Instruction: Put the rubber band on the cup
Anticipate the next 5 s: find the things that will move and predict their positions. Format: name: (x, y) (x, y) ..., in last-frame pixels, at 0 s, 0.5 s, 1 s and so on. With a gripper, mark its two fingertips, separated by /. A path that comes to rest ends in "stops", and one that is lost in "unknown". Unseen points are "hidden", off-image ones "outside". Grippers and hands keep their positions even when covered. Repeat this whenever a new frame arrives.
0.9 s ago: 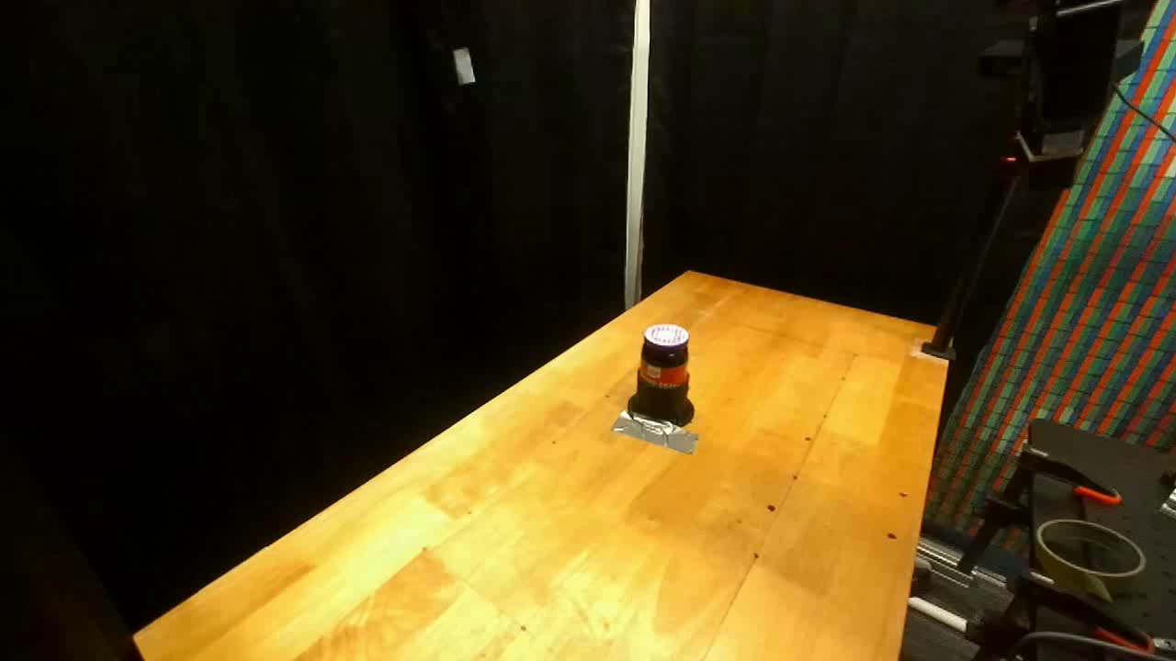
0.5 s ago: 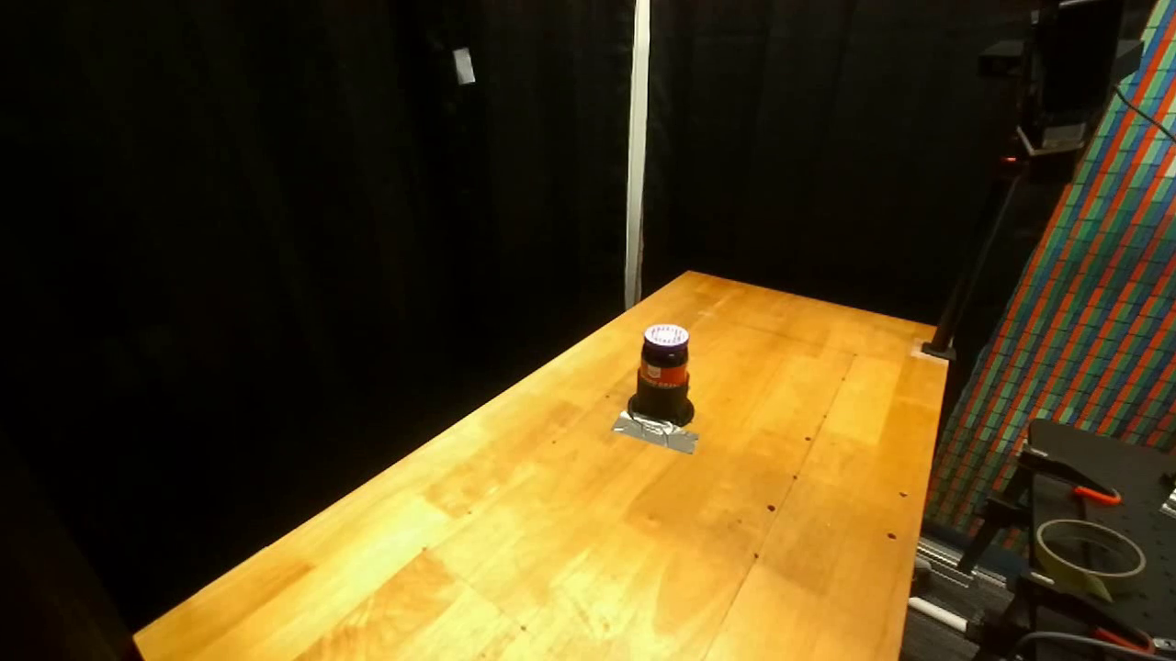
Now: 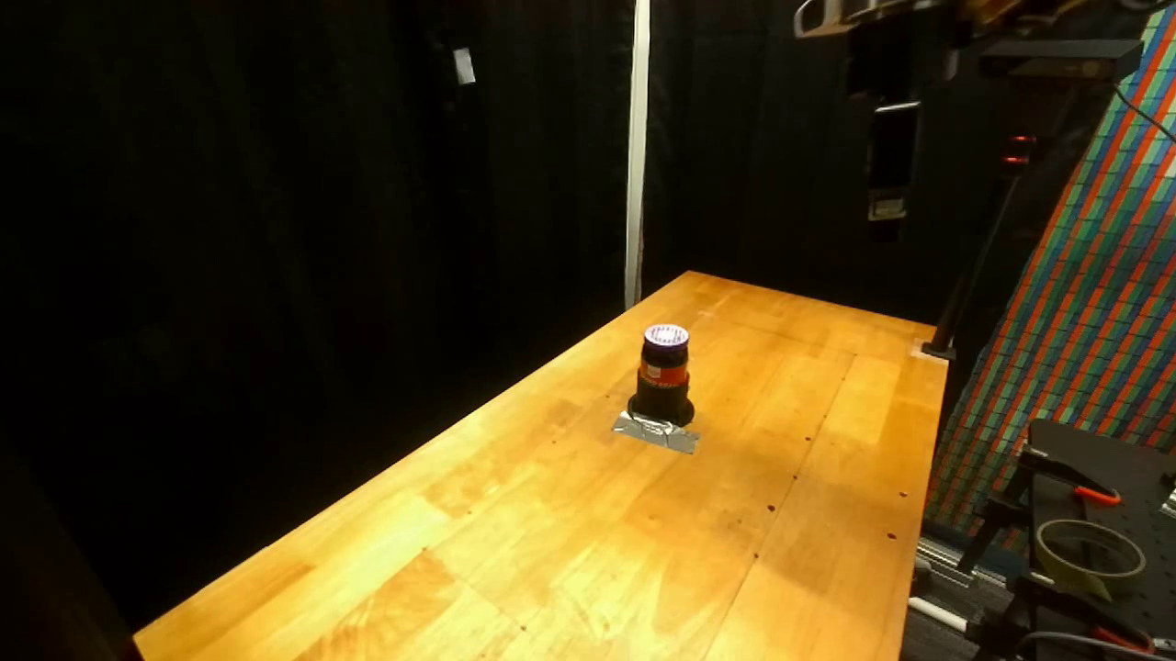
thin rubber band: (889, 209) (807, 251) (724, 293) (657, 330) (653, 345) (664, 362) (681, 359) (688, 357) (692, 353) (686, 346) (669, 354)
black robot gripper: (886, 239)/(895, 215) (801, 278)/(815, 255) (716, 317)/(735, 296) (648, 352)/(670, 331) (644, 369)/(664, 344) (661, 389)/(678, 359) (695, 389)/(712, 358) (707, 389)/(722, 358) (724, 372)/(729, 351) (745, 350)/(738, 342) (755, 359)/(749, 350)

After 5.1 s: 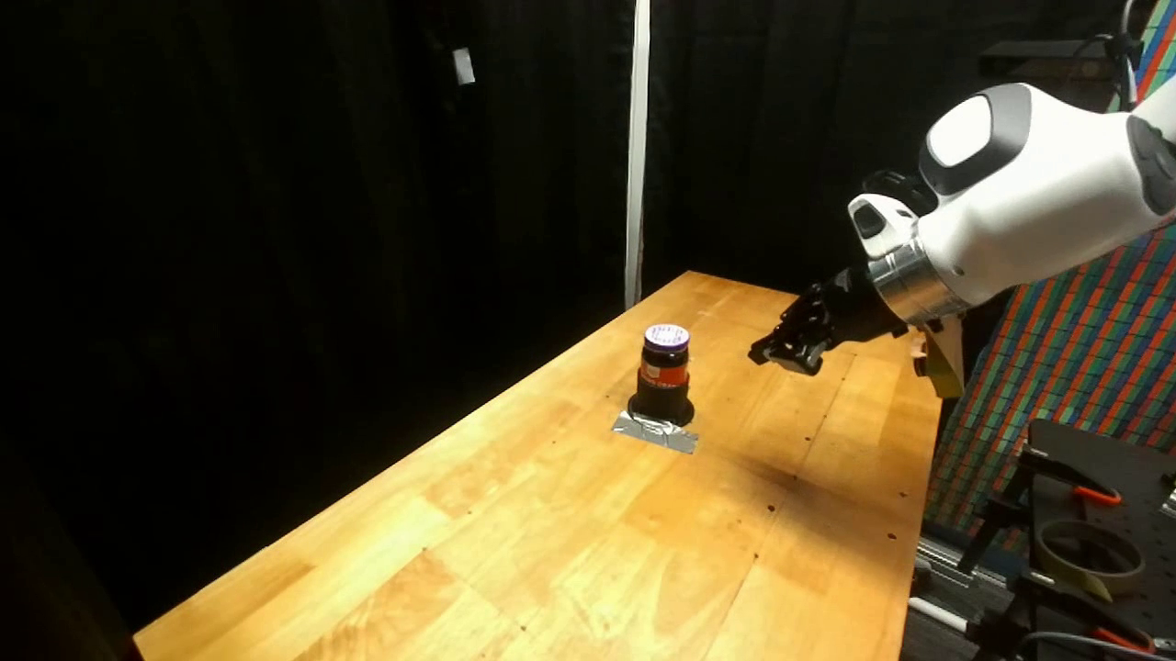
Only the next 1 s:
black robot gripper: (757, 362)/(752, 353) (780, 397)/(775, 386) (788, 400)/(799, 360)

